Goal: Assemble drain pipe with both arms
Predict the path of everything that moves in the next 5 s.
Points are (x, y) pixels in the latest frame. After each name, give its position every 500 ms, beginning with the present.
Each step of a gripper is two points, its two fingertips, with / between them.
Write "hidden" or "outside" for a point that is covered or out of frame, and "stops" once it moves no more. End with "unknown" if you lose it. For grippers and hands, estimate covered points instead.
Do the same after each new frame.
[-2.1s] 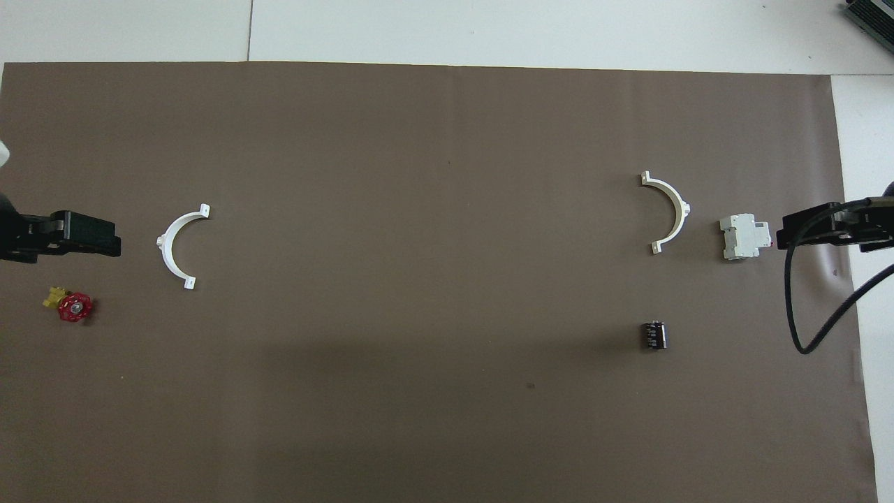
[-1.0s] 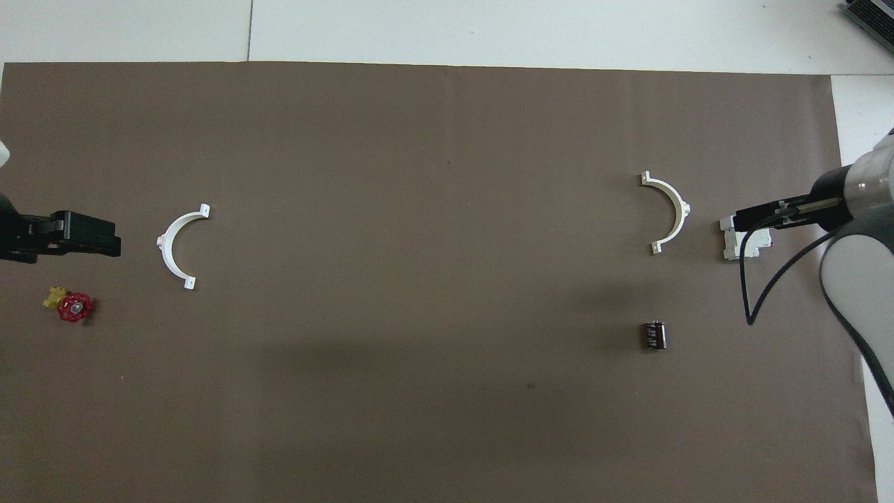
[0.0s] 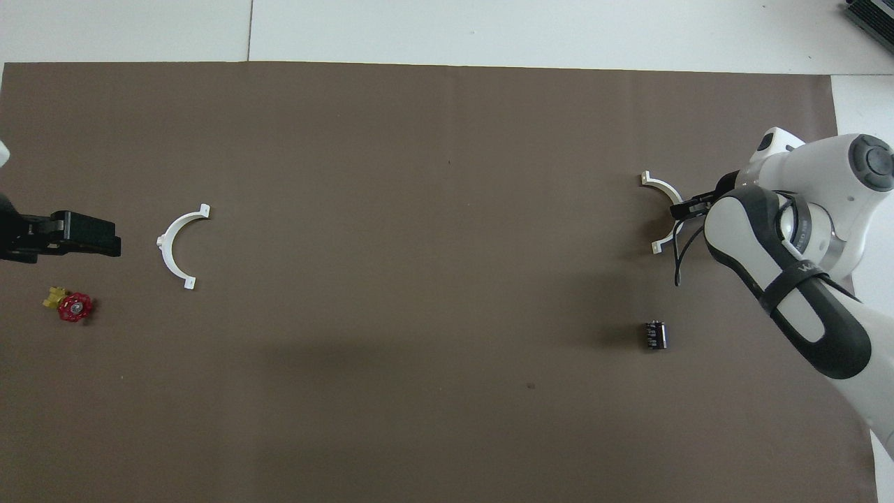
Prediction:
white half-ring pipe clamp: (666, 212) (668, 212) (631, 194) (527, 220) (454, 256) (454, 265) stops
robot's left gripper: (109, 245)/(29, 252) (109, 245)/(29, 252) (109, 245)/(29, 252) (109, 245)/(29, 252) (109, 245)/(29, 252) (109, 245)/(29, 252) (109, 245)/(29, 252) (109, 245)/(29, 252) (109, 245)/(29, 252) (109, 244)/(29, 251) (138, 223)/(71, 233)
robot's right gripper: (703, 201)/(674, 211) (687, 202)/(678, 206) (659, 187)/(647, 189) (538, 221)/(527, 221) (474, 253)/(464, 254) (475, 262)/(464, 262) (475, 262)/(465, 263) (475, 263)/(464, 264) (475, 263)/(464, 264) (486, 266)/(451, 269) (570, 221)/(515, 217)

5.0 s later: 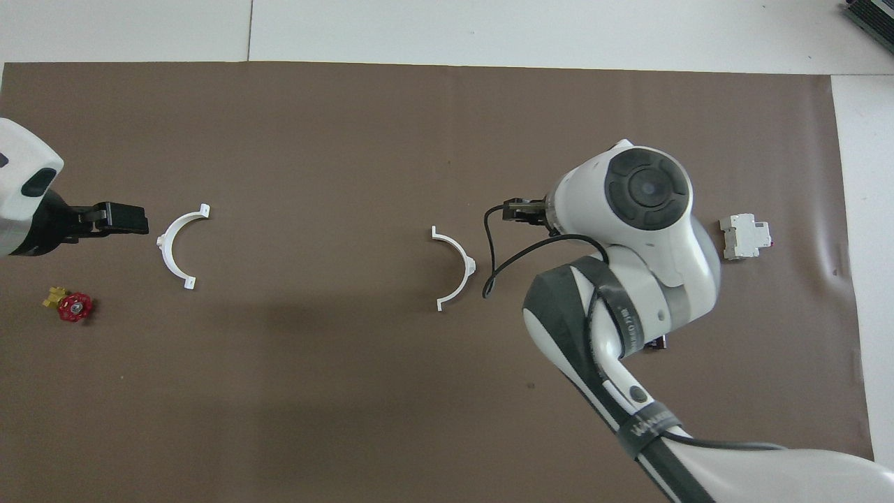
white half-ring pipe clamp: (183, 246) (183, 246) (183, 246) (183, 246) (183, 246) (186, 247) (181, 242) (161, 245) (205, 248) (312, 251) (373, 263)
robot's left gripper: (138, 223)/(71, 233) (180, 224)/(128, 234) (193, 237)/(144, 248) (189, 247)/(141, 257) (186, 249)/(142, 258) (169, 251)/(165, 252) (164, 247)/(160, 248) (127, 253)/(122, 254) (165, 253)/(160, 255) (308, 262)/(305, 264) (378, 284)/(375, 287)
robot's right gripper: (570, 221)/(515, 217) (734, 211)/(672, 201) (844, 233)/(766, 231) (860, 247)/(779, 248) (879, 252)/(799, 251) (873, 251)/(793, 251) (870, 251)/(790, 252) (870, 251)/(790, 252) (870, 251)/(790, 252) (870, 246)/(790, 247) (868, 241)/(788, 242)

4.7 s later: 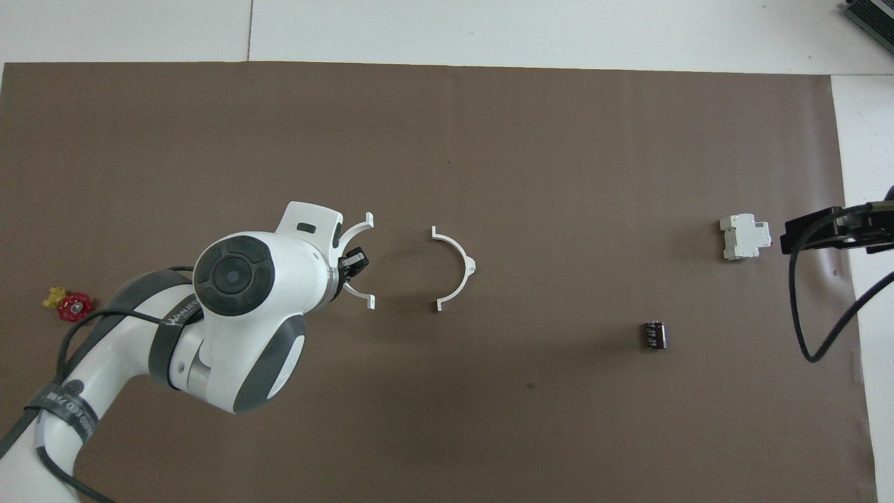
white half-ring pipe clamp: (352, 261) (392, 264) (406, 266) (412, 268) stops
robot's left gripper: (342, 273)/(338, 275) (398, 283)/(395, 286) (397, 276)/(394, 278) (405, 279)/(402, 281) (406, 279)/(403, 281) (406, 279)/(403, 282) (408, 280)/(404, 283) (422, 268)/(386, 291) (424, 267)/(383, 293) (386, 254)/(337, 282) (152, 231)/(68, 248)

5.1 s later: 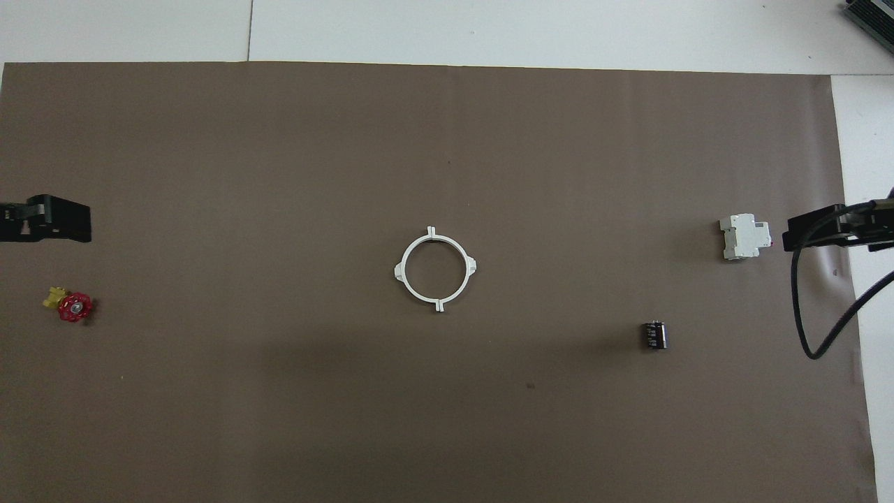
robot's left gripper: (81, 231)/outside (3, 274)/outside (89, 267)/(13, 268) (75, 251)/outside (85, 244)/(5, 244) (85, 240)/(5, 240) (102, 237)/(22, 235) (114, 241)/(37, 242) (100, 234)/(20, 234) stops

